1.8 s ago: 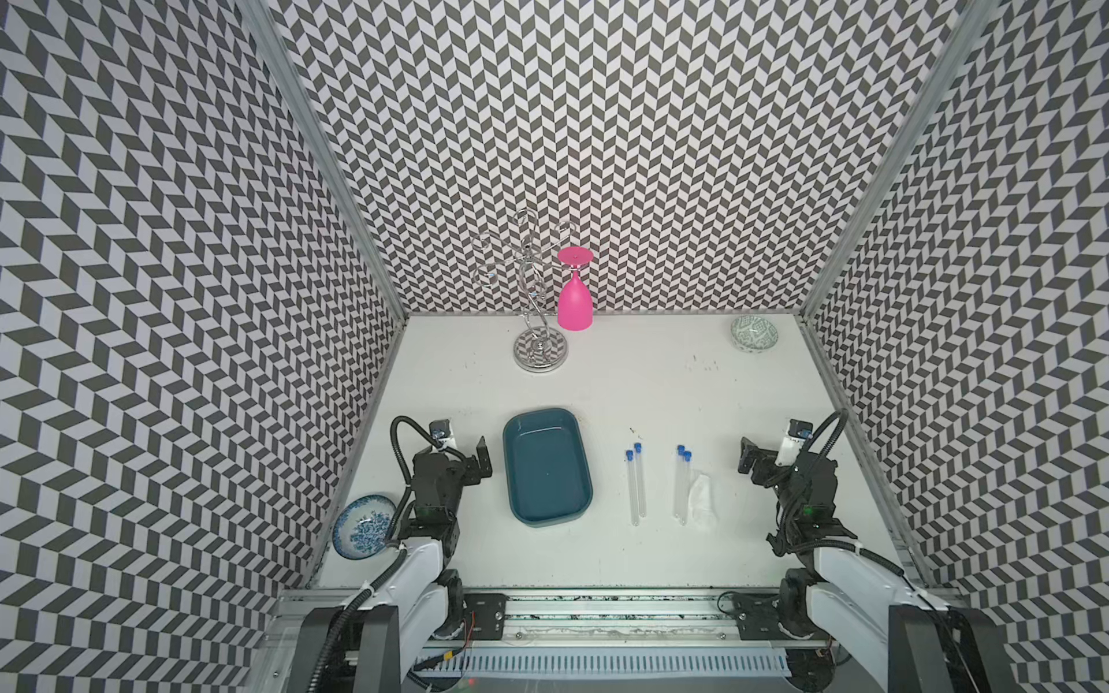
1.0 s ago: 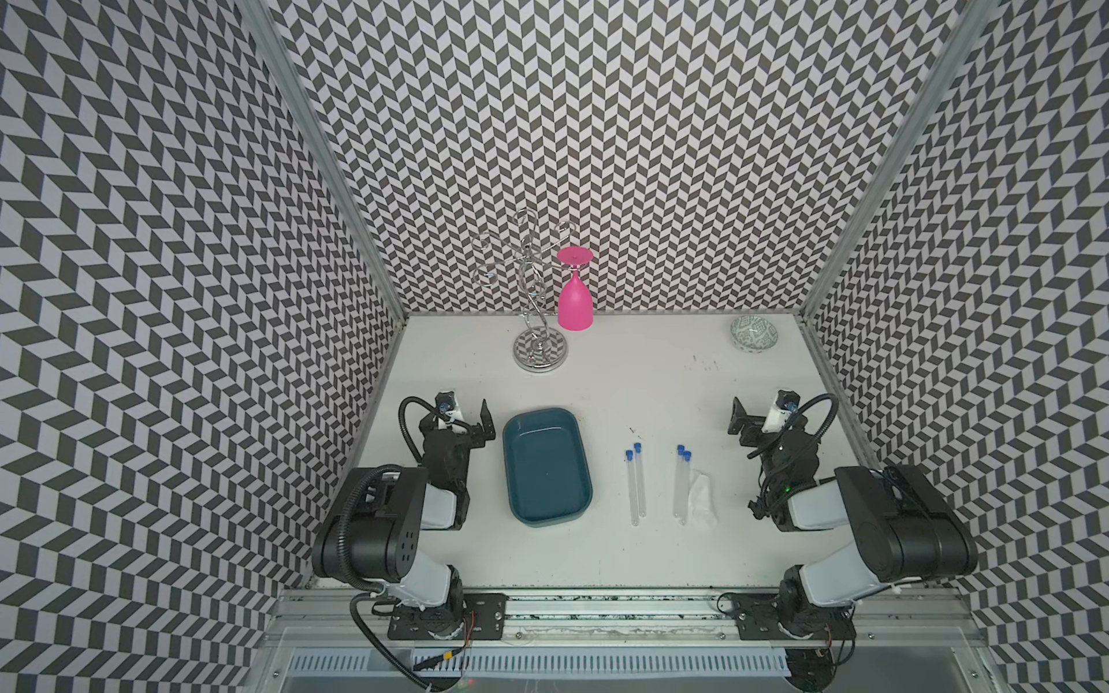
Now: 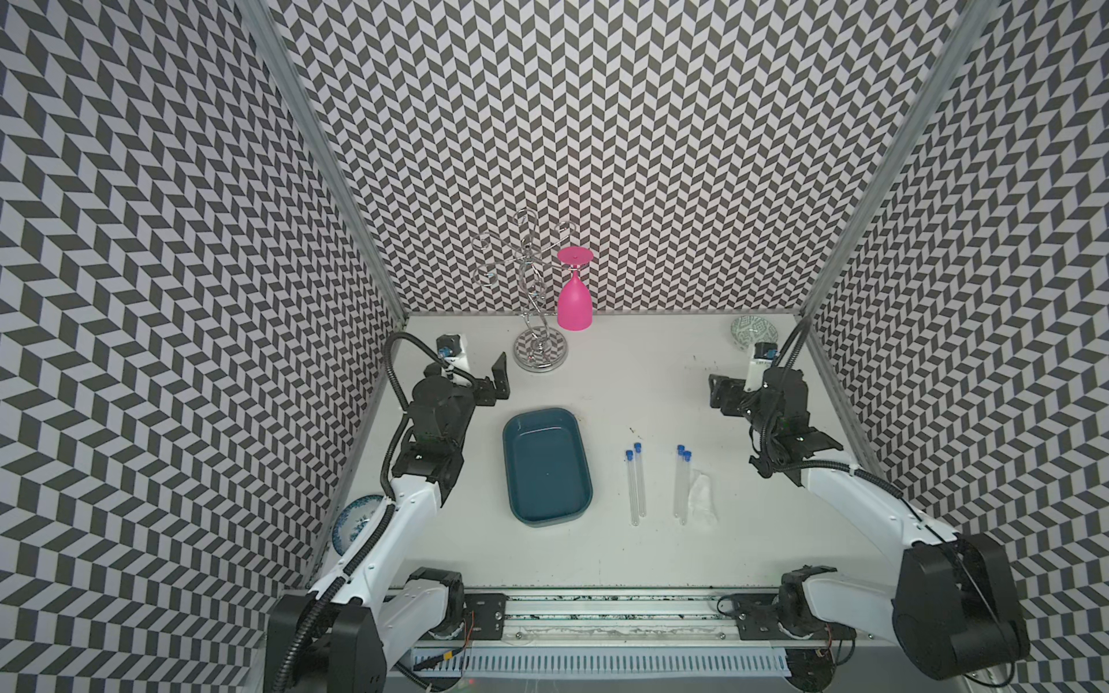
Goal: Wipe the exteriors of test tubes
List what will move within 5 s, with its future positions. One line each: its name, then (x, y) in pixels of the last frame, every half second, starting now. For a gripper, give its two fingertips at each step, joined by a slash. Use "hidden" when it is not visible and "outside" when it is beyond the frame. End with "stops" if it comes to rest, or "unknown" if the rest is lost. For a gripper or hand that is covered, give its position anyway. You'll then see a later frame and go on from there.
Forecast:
blue-capped test tube: (684, 489) (684, 489) (684, 489) (684, 489) (684, 489) (682, 489) (670, 471) (640, 436) (622, 416) stops
left gripper: (457, 352)/(504, 352) (521, 395)/(558, 409) (560, 420)/(591, 442) (562, 418)/(593, 441) (563, 419)/(594, 442) (563, 420)/(594, 443) (572, 425)/(601, 448) (597, 434)/(618, 452) (619, 441)/(631, 452) (629, 447)/(631, 452) (629, 447)/(630, 452)
right gripper: (710, 374)/(754, 376) (699, 419)/(721, 411) (691, 448)/(701, 434) (688, 457)/(696, 443) (681, 462)/(685, 447) (672, 460)/(676, 448) (659, 440)/(662, 433) (634, 401)/(636, 395) (617, 378)/(619, 373) (618, 379)/(621, 374) (619, 382)/(629, 376)

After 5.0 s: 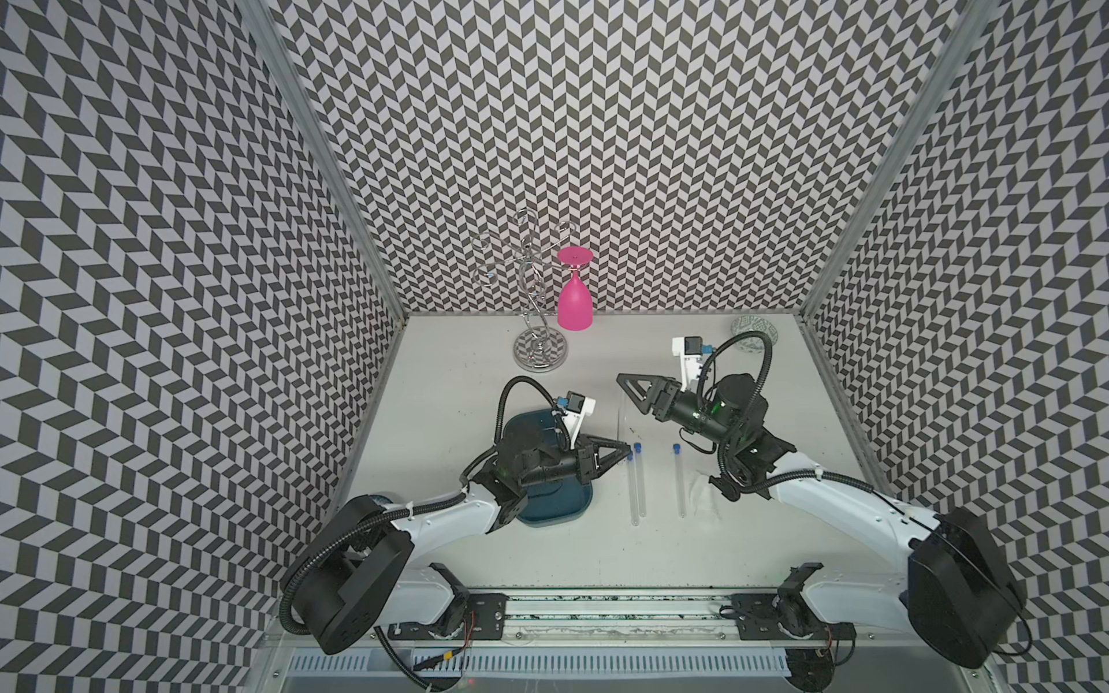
white wipe cloth: (704, 501) (705, 497) (707, 493) (700, 476) (665, 421) (666, 445) (704, 491) (699, 492) (700, 490) (698, 488) (695, 482)
right gripper: (617, 379)/(627, 374) (645, 412)/(653, 404) (674, 445)/(679, 434) (690, 457)/(693, 445) (661, 405)/(663, 400) (658, 430)/(660, 424) (690, 466)/(696, 458) (689, 449)/(700, 433) (683, 471)/(687, 453) (682, 478)/(685, 462) (676, 470)/(677, 459)

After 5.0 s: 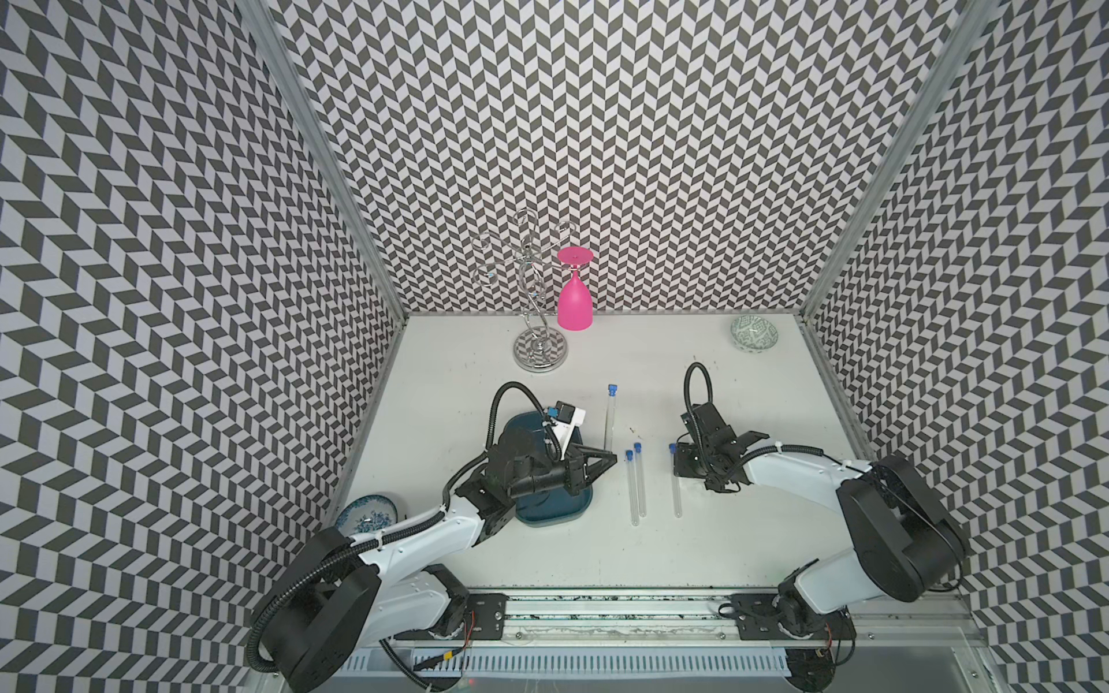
white wipe cloth: (695, 482) (681, 454) (667, 433) (649, 439) (627, 445) (617, 444) stops
right gripper: (676, 470)/(677, 459) (676, 444)/(677, 436) (672, 425)/(674, 421) (653, 438)/(654, 433) (624, 441)/(627, 435) (612, 433)/(619, 426) (610, 430)/(619, 421) (608, 431)/(617, 422) stops

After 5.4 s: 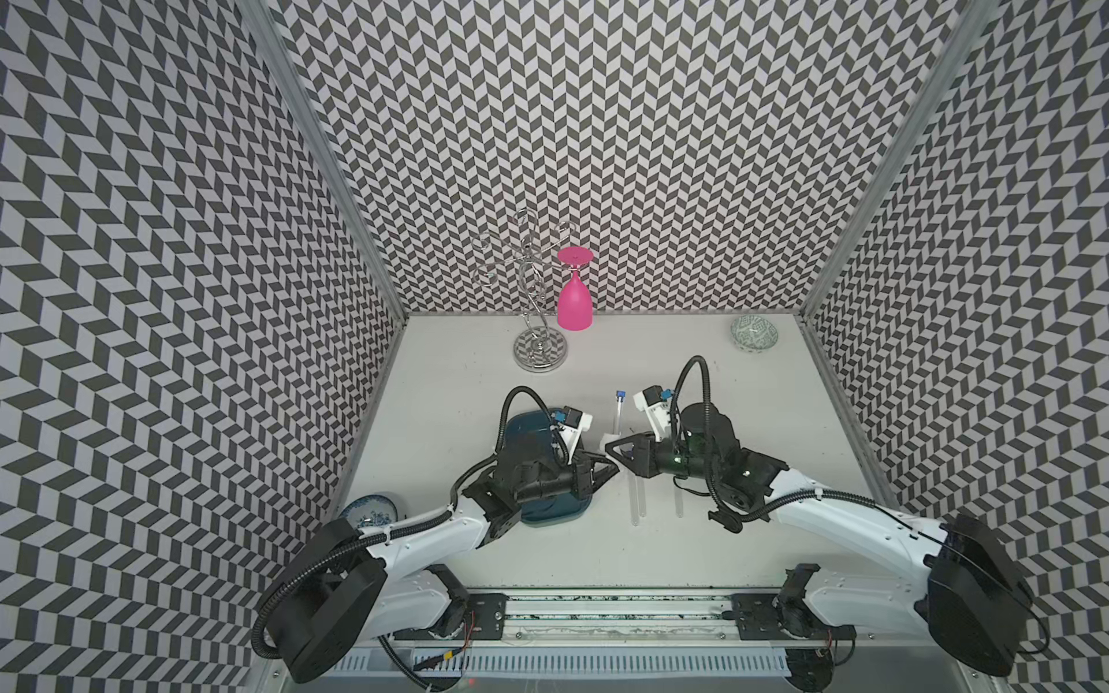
blue-capped test tube: (615, 430) (614, 430) (612, 431) (610, 430) (607, 427) (607, 426) (601, 407) (599, 403) (599, 410) (598, 416) (596, 422)
white wipe cloth: (613, 452) (612, 453) (611, 454) (609, 452) (607, 448) (605, 447) (598, 429) (596, 423) (597, 427) (595, 417) (593, 405)
left gripper: (610, 459)/(619, 470) (611, 461)/(617, 470) (611, 463)/(616, 471) (611, 463)/(614, 470) (610, 461)/(612, 467) (609, 461)/(610, 466) (603, 440)/(607, 447) (601, 435)/(607, 442) (604, 440)/(608, 446) (607, 446)/(609, 451) (608, 454)/(609, 459)
right gripper: (605, 447)/(613, 442) (603, 448)/(609, 443) (600, 448)/(605, 445) (598, 447)/(602, 444) (596, 444)/(600, 441) (595, 444)/(598, 440) (590, 426)/(594, 421) (588, 420)/(592, 415) (587, 422)/(591, 416) (585, 410)/(588, 404) (584, 398)/(587, 393)

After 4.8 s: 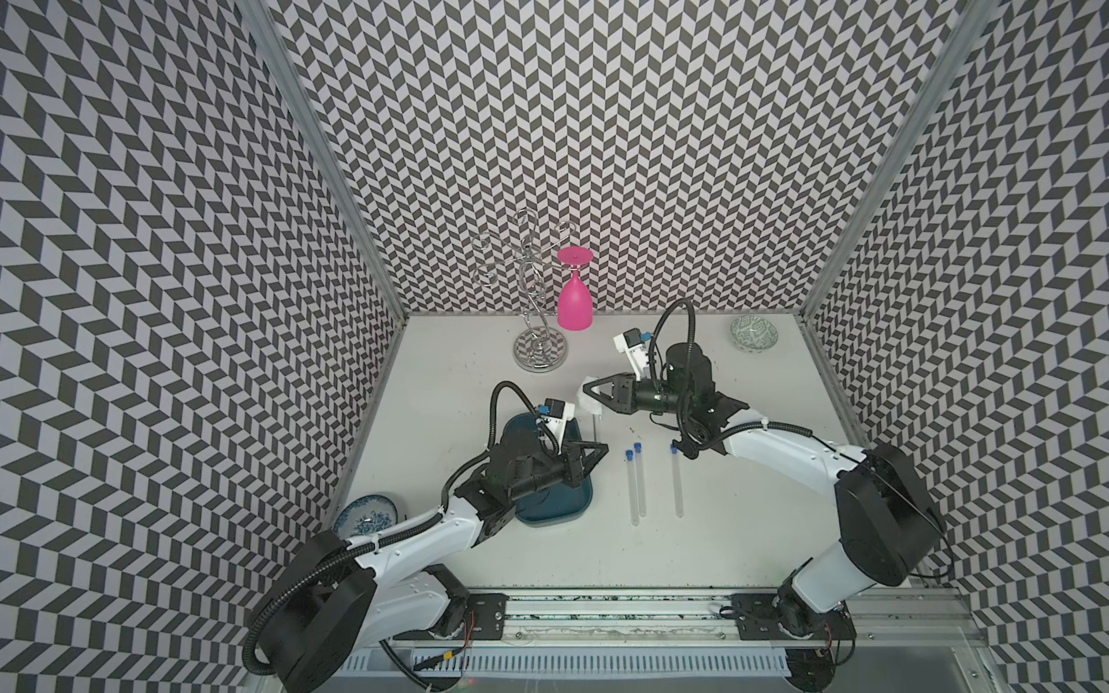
blue-capped test tube: (594, 414) (597, 432) stops
white wipe cloth: (591, 397) (595, 415) (597, 426) (599, 435) (601, 445) (601, 448) (601, 447) (625, 472) (635, 480) stops
left gripper: (607, 445)/(608, 450) (609, 464)/(611, 470) stops
right gripper: (582, 390)/(584, 385) (586, 408)/(589, 402) (586, 411)/(593, 406) (584, 410)/(596, 404) (583, 409)/(599, 402) (582, 414)/(601, 404) (585, 409)/(603, 400) (605, 412)/(622, 404) (635, 446)/(649, 435) (642, 479)/(653, 466) (639, 478)/(646, 468)

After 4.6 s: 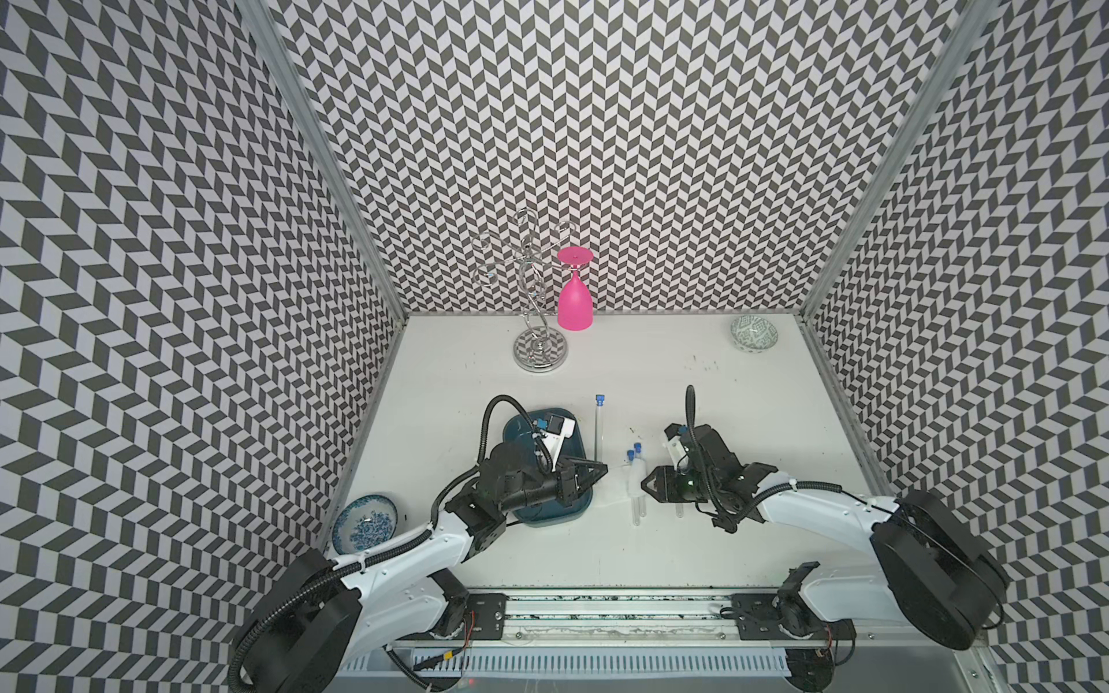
white wipe cloth: (636, 480) (637, 470) (623, 454) (587, 428) (596, 424) (596, 433) (595, 442) (596, 441) (596, 432) (593, 401) (594, 430)
right gripper: (641, 487)/(652, 473) (638, 475)/(644, 466) (621, 457)/(626, 452) (584, 431)/(591, 426) (580, 438)/(594, 428) (576, 433)/(593, 421) (574, 424)/(593, 411) (583, 421)/(597, 411) (586, 443)/(593, 437) (587, 409)/(593, 404) (586, 443)/(591, 437)

